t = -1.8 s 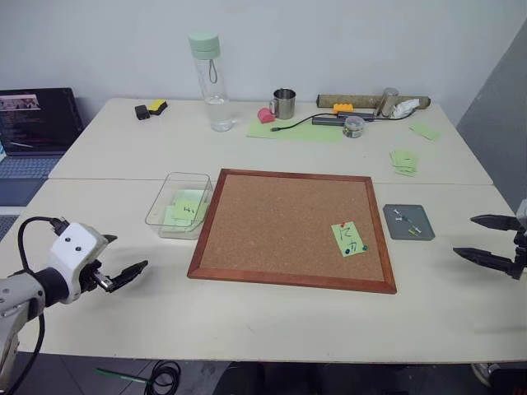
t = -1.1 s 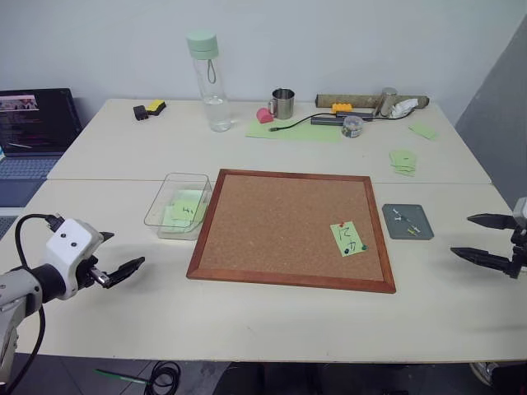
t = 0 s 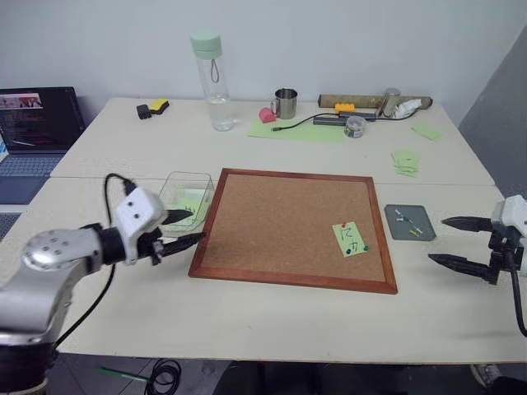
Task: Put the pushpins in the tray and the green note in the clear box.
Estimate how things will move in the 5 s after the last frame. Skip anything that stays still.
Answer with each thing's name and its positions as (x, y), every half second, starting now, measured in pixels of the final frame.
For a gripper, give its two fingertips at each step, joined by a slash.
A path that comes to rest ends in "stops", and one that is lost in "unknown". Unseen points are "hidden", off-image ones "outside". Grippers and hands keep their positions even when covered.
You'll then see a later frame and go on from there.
red pushpin: (343, 225) (343, 225) (344, 225) (345, 225) (345, 225) (344, 225) (345, 211) (387, 215) (406, 220) hidden hidden
left gripper: (194, 213)/(206, 235) (281, 219)/(285, 227) (300, 222)/(303, 226) (303, 225)/(305, 227) (304, 226)/(305, 228) (303, 227)/(305, 229) stops
right gripper: (441, 221)/(427, 255) (402, 208)/(388, 243) (378, 206)/(365, 236) (358, 206)/(347, 231) (348, 212)/(341, 228) (344, 221)/(343, 225) (344, 208)/(343, 211) (387, 212)/(386, 215) (411, 207)/(401, 219) (385, 220)/(373, 241) (365, 235)/(359, 252)

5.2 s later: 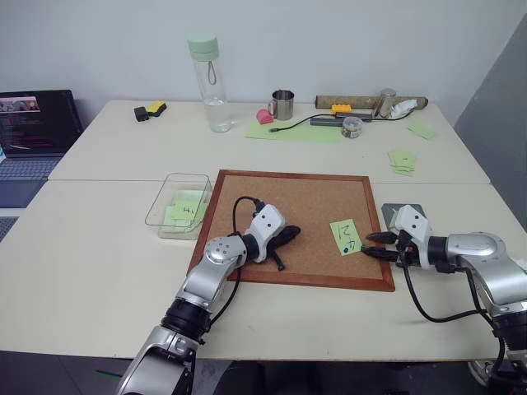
green pushpin: (363, 246) (361, 246) (361, 246) (361, 245) (361, 245) (360, 241) (357, 234) (382, 217) hidden hidden hidden
right gripper: (365, 237)/(360, 249) (362, 244)/(361, 247) (363, 234)/(361, 236) (362, 237)/(361, 240) (361, 241)/(360, 243) (359, 239)/(358, 241) (356, 231)/(355, 234) (381, 215)/(380, 217) (385, 221)/(381, 230) (368, 229)/(362, 247) (353, 235)/(345, 260)

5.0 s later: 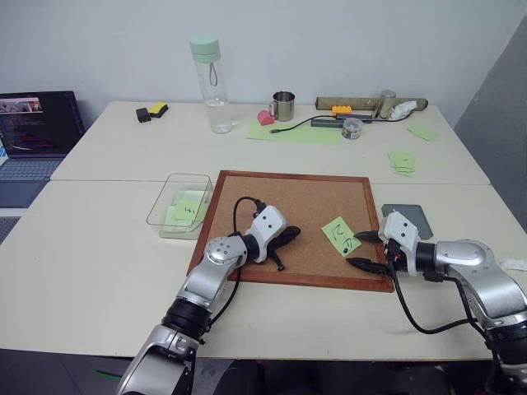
blue pushpin: (346, 250) (346, 250) (344, 250) (348, 231) (339, 224) (329, 223) (329, 223) (361, 207) (404, 224) stops
green note: (341, 236) (341, 236) (341, 236) (344, 215) (333, 207) (322, 205) (322, 207) (309, 207) (301, 195) (262, 178) (172, 155)
left gripper: (300, 229)/(301, 230) (300, 229)/(301, 230) (299, 229)/(301, 230) (277, 220)/(283, 225) (305, 216)/(319, 219) (329, 204)/(334, 206) (328, 207)/(330, 207) (315, 207)/(316, 207) (306, 192)/(308, 193) (267, 177)/(269, 177) (176, 153)/(179, 153)
right gripper: (353, 235)/(345, 260) (344, 244)/(343, 252) (343, 248)/(343, 251) (347, 228)/(346, 232) (337, 222)/(337, 226) (328, 220)/(328, 224) (327, 221)/(327, 225) (361, 205)/(360, 208) (410, 219)/(402, 226) (392, 196)/(378, 215) (330, 151)/(322, 186)

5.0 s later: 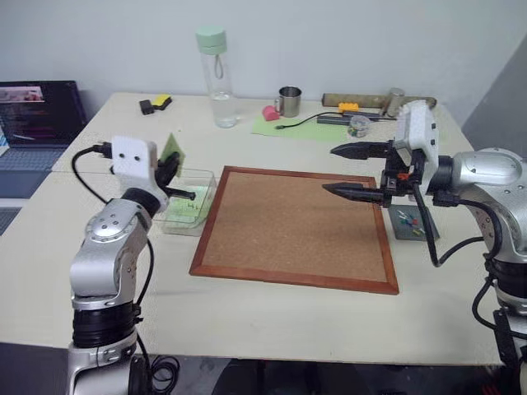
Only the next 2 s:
green note: (172, 155) (175, 193) (175, 197) stops
left gripper: (176, 153)/(179, 153) (177, 175)/(180, 174) (159, 170)/(197, 175) (151, 178)/(190, 196) (147, 193)/(175, 224)
right gripper: (330, 151)/(322, 186) (322, 160)/(317, 194) (327, 162)/(321, 196) (359, 172)/(352, 203) (405, 188)/(396, 216)

